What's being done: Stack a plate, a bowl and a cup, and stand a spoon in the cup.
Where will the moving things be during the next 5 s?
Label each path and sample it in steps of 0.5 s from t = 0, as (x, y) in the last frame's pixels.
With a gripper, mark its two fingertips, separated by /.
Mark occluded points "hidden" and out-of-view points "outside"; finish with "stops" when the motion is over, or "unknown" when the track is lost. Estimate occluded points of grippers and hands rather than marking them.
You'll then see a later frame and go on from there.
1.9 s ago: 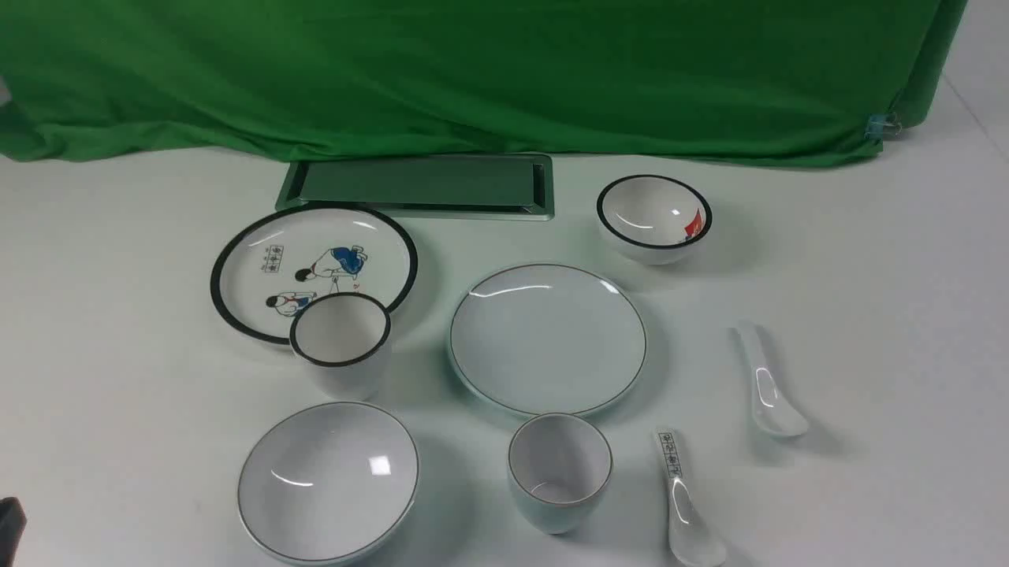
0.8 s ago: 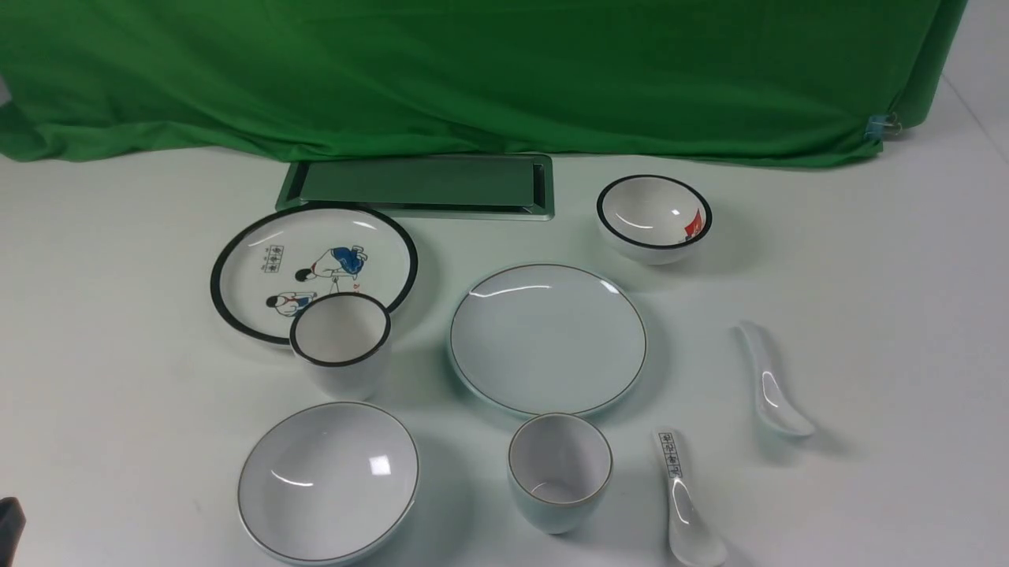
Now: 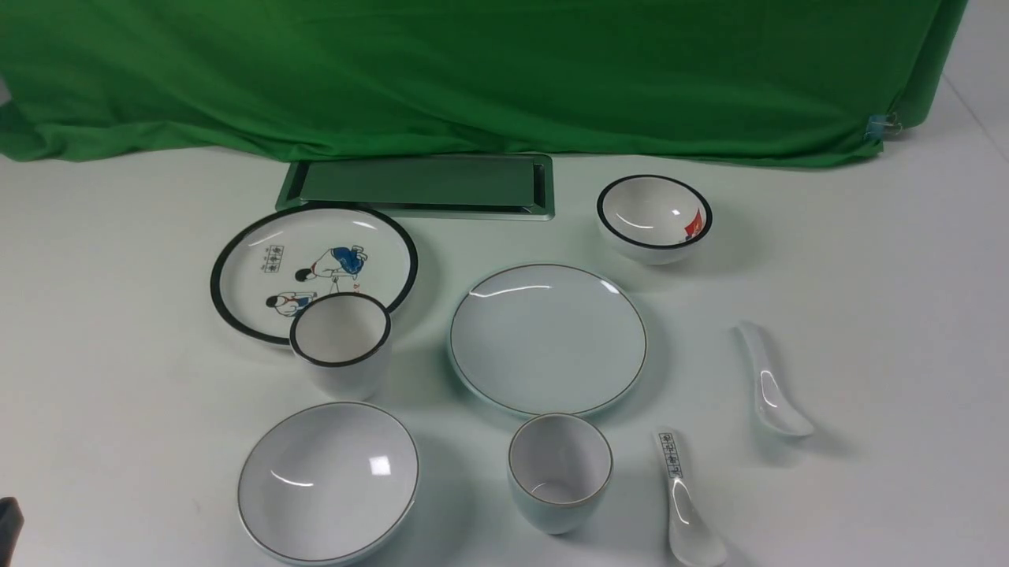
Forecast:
pale blue bowl: (328, 484) (328, 484) (328, 484) (328, 484) (328, 484) (331, 488) (366, 381) (517, 274) (542, 321) (547, 329) (547, 329)
robot's left gripper: (0, 513)/(1, 513) (16, 471)/(15, 470) outside (84, 407)/(87, 407) (208, 449)/(258, 461) (267, 477)/(288, 482) (293, 361)/(297, 362) (459, 267)/(462, 267) (493, 310)/(495, 310) (480, 305)/(505, 310) (369, 134)/(400, 147)
robot's right gripper: outside outside outside outside (886, 426)/(889, 423) (869, 369)/(874, 364) (865, 350)/(872, 345) (863, 343)/(872, 337) (848, 324)/(856, 318) (820, 345)/(837, 332) (768, 311)/(818, 283)

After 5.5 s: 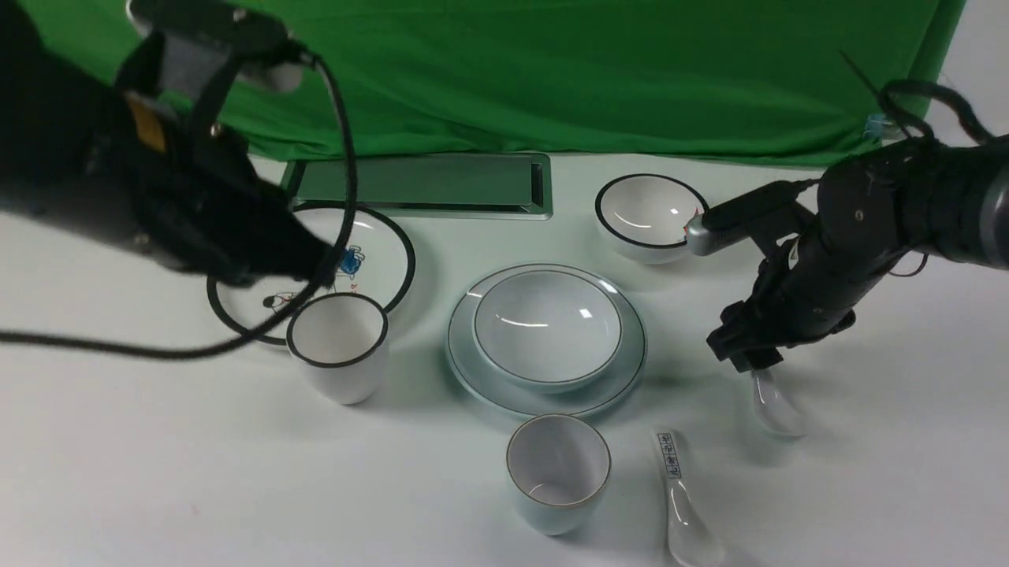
pale blue cup: (558, 472) (558, 472) (558, 472) (558, 472) (558, 472) (558, 472) (558, 472) (558, 472) (561, 479) (579, 432) (574, 361)
plain white ceramic spoon: (768, 384) (787, 375) (650, 142) (553, 243) (655, 291) (757, 340) (791, 369) stops
robot's left gripper: (294, 248)/(294, 248) (303, 331)/(303, 332) (310, 307)/(311, 307) (312, 303)/(312, 303) (313, 297)/(314, 297) (399, 375)/(399, 375) (478, 371)/(480, 374) (464, 397)/(508, 433) (504, 444)/(544, 470) (544, 433)/(547, 436) (520, 273)/(523, 274)
robot's right gripper: (738, 359)/(782, 336) (740, 352)/(755, 345) (600, 103)/(618, 93) (504, 207)/(520, 194) (552, 229)/(568, 216) (749, 299)/(765, 292) (750, 350)/(766, 345) (737, 357)/(783, 342) (777, 229)/(835, 211) (782, 234)/(841, 215) (786, 239)/(839, 222)

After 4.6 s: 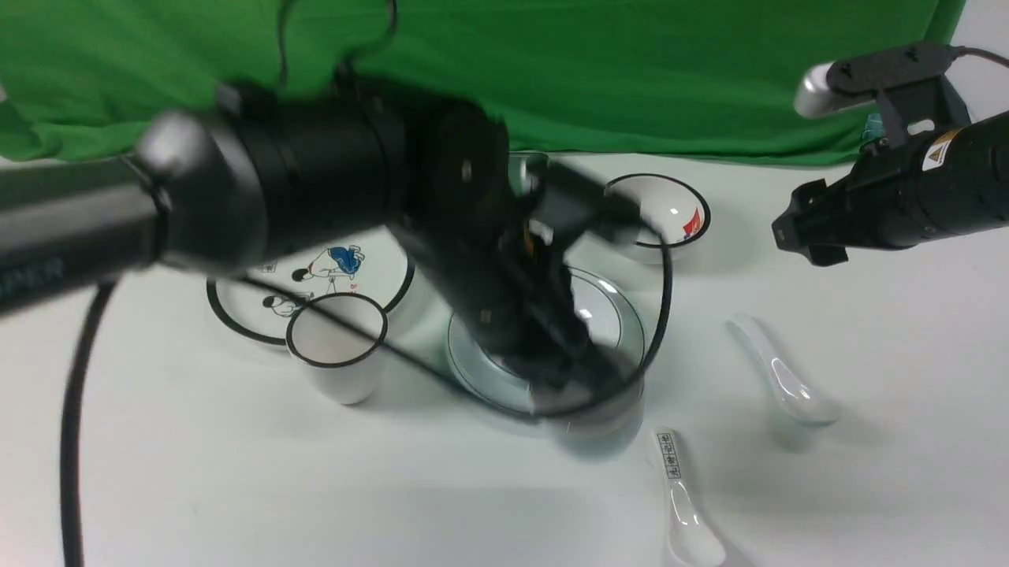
pale blue cup: (588, 398) (571, 351) (557, 313) stops
plain white ceramic spoon: (787, 375) (787, 375) (787, 375) (787, 375) (787, 375) (793, 310) (623, 135) (545, 194) (540, 225) (539, 246) (539, 264)
robot's left gripper: (555, 395)/(558, 398) (526, 283)/(529, 285) (529, 287)/(541, 294) (472, 30)/(523, 57) (320, 140)/(327, 145) (251, 255)/(258, 259) (231, 335)/(240, 339) (238, 298)/(249, 303) (248, 255)/(261, 261) (248, 244)/(262, 251) (234, 283)/(249, 290)
robot's right gripper: (782, 234)/(841, 216) (787, 241)/(839, 224) (786, 250)/(842, 231) (759, 285)/(817, 257) (729, 362)/(778, 337) (746, 275)/(762, 269) (578, 89)/(597, 79) (504, 154)/(521, 142) (501, 184)/(517, 173) (500, 207)/(517, 196) (507, 173)/(532, 156)

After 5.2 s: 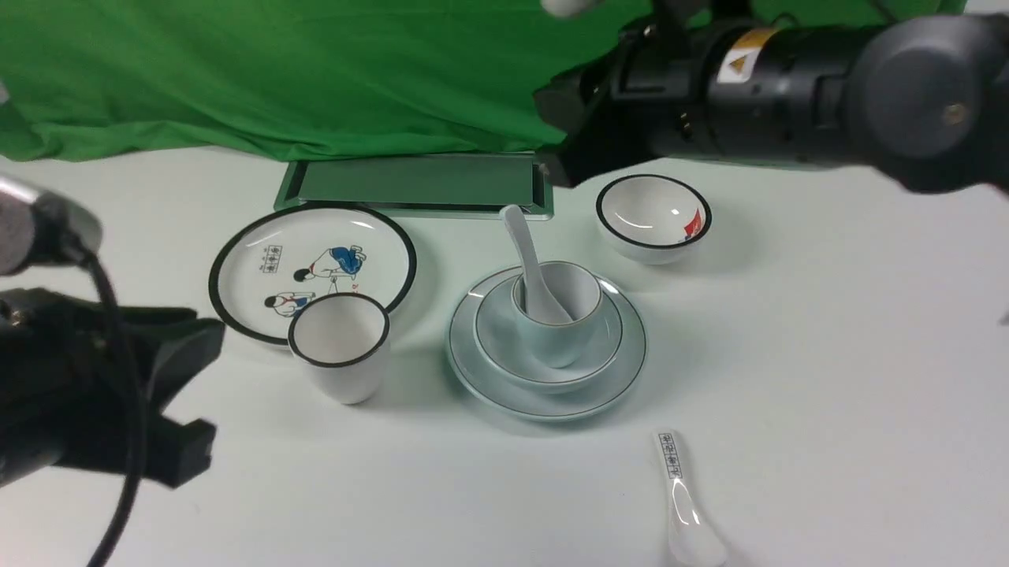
robot's left gripper: (193, 324)/(209, 331) (32, 444)/(50, 452) outside/(13, 455) outside/(15, 456) outside/(16, 456) outside/(19, 457) outside/(20, 459) outside/(21, 459) outside/(20, 458) (22, 430)/(22, 430) (24, 512)/(24, 512)
robot's right gripper: (545, 98)/(562, 86) (796, 180)/(815, 162) outside outside outside outside outside outside outside stops

